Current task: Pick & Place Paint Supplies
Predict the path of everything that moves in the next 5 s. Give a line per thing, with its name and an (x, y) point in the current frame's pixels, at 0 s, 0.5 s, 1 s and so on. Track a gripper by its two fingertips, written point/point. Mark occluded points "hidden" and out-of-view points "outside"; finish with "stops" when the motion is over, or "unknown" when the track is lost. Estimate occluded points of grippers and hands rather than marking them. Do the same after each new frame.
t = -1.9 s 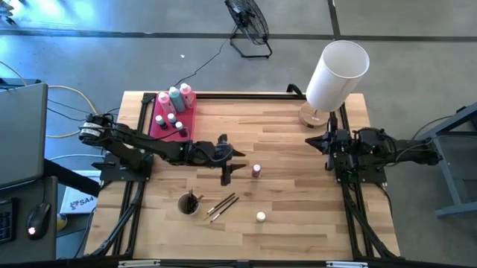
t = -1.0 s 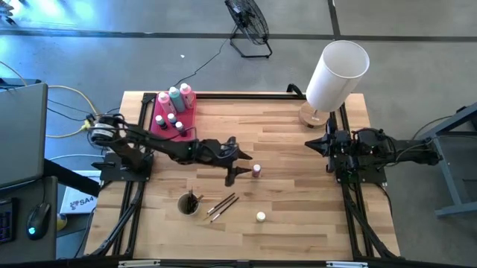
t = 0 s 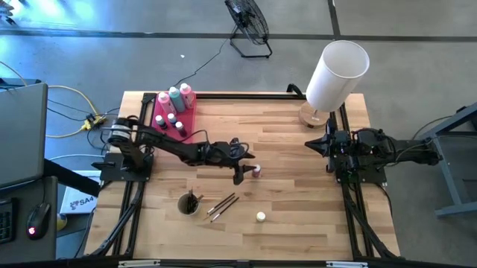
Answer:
small magenta paint bottle with white cap: (256, 171) (259, 173) (258, 164) (256, 156) (257, 156) (257, 156) hidden hidden hidden hidden hidden
robot's left gripper: (256, 158)/(257, 167) (262, 164)/(262, 174) (260, 162)/(261, 172) (262, 158)/(263, 168) (254, 146)/(259, 155) (258, 151)/(256, 162) (263, 151)/(256, 159) (270, 146)/(263, 153) (264, 155)/(256, 161) (262, 162)/(254, 167) (261, 163)/(252, 167)

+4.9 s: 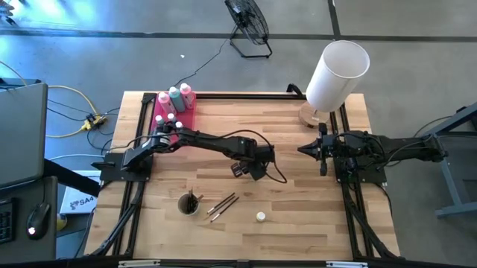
robot's left gripper: (262, 163)/(253, 168) (263, 160)/(254, 164) (264, 159)/(257, 166) (264, 166)/(259, 175) (258, 154)/(260, 164) (249, 153)/(257, 157) (252, 153)/(261, 156) (253, 157)/(262, 160) (256, 152)/(265, 155) (258, 153)/(267, 156) (259, 156)/(264, 158)
robot's right gripper: (298, 149)/(298, 149) (298, 150)/(298, 149) (298, 151)/(298, 151) (298, 152)/(298, 152) (299, 153)/(299, 153) (303, 154)/(303, 154) (303, 155)/(303, 155) stops

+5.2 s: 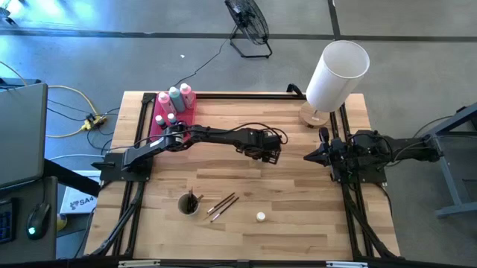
small magenta paint bottle with white cap: hidden hidden hidden hidden (249, 156) (250, 158) (255, 156) (260, 149) (263, 148) (266, 150) (266, 151)
robot's left gripper: (256, 157)/(264, 160) (256, 158)/(262, 161) (256, 159)/(262, 162) (251, 154)/(257, 158) (242, 150)/(247, 155) (244, 161)/(248, 165) (247, 161)/(251, 165) (254, 152)/(257, 155) (257, 152)/(260, 153) (260, 154)/(263, 155) (260, 155)/(264, 156)
robot's right gripper: (304, 158)/(304, 158) (304, 159)/(304, 159) (304, 159)/(304, 159) (304, 159)/(304, 159) (304, 159)/(304, 159) (298, 165)/(298, 165) (284, 159)/(284, 159) (274, 157)/(274, 157) (270, 159)/(270, 153) (269, 158)/(270, 148) (267, 156)/(268, 148)

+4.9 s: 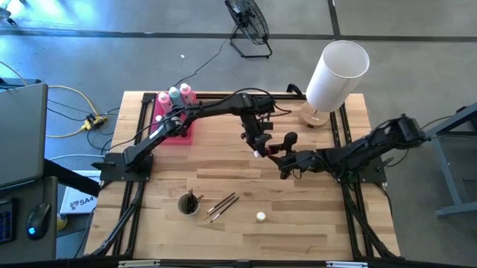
robot's left gripper: (260, 155)/(264, 156) (260, 155)/(264, 156) (261, 154)/(264, 156) (261, 153)/(264, 155) (252, 143)/(255, 147) (240, 135)/(240, 142) (242, 176)/(238, 183) (229, 156)/(229, 165) (232, 146)/(232, 155) (238, 146)/(238, 156) (240, 141)/(240, 151)

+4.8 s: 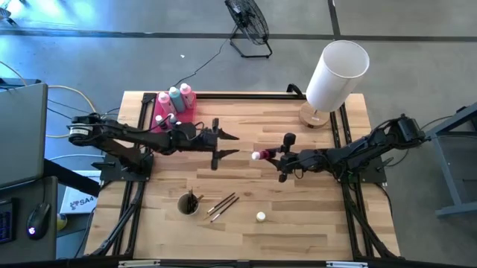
small magenta paint bottle with white cap: (263, 155) (263, 152) (263, 149) (264, 147) (264, 147) (264, 148) (264, 148) (264, 148) (264, 148) (263, 146) (260, 142)
robot's left gripper: (240, 140)/(240, 150) (240, 137)/(240, 148) (250, 141)/(249, 153) (260, 139)/(259, 151) (261, 142)/(259, 153) (262, 144)/(260, 155) (264, 144)/(263, 155) (264, 145)/(263, 153) stops
robot's right gripper: (264, 158)/(265, 151) (262, 155)/(263, 147) (262, 152)/(264, 144) (262, 151)/(264, 143) (262, 151)/(264, 143) (262, 151)/(264, 143) (262, 151)/(264, 143) (262, 151)/(264, 143) (262, 151)/(264, 143) (262, 152)/(267, 140) (264, 153)/(269, 141)

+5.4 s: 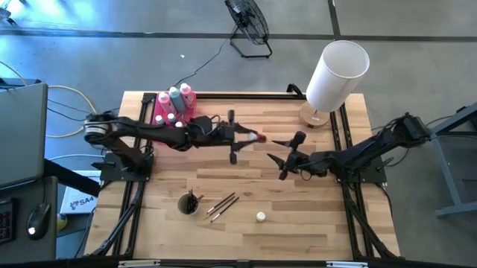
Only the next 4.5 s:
small magenta paint bottle with white cap: (257, 138) (218, 123) (186, 123) (178, 126) (170, 129) (166, 132) (168, 135) stops
robot's left gripper: (258, 132)/(258, 139) (220, 114)/(224, 119) (187, 115)/(192, 118) (177, 120)/(182, 122) (164, 122)/(169, 124) (164, 125)/(169, 126) (166, 128)/(171, 129) (166, 129)/(172, 130) (168, 128)/(176, 130) (170, 119)/(179, 123)

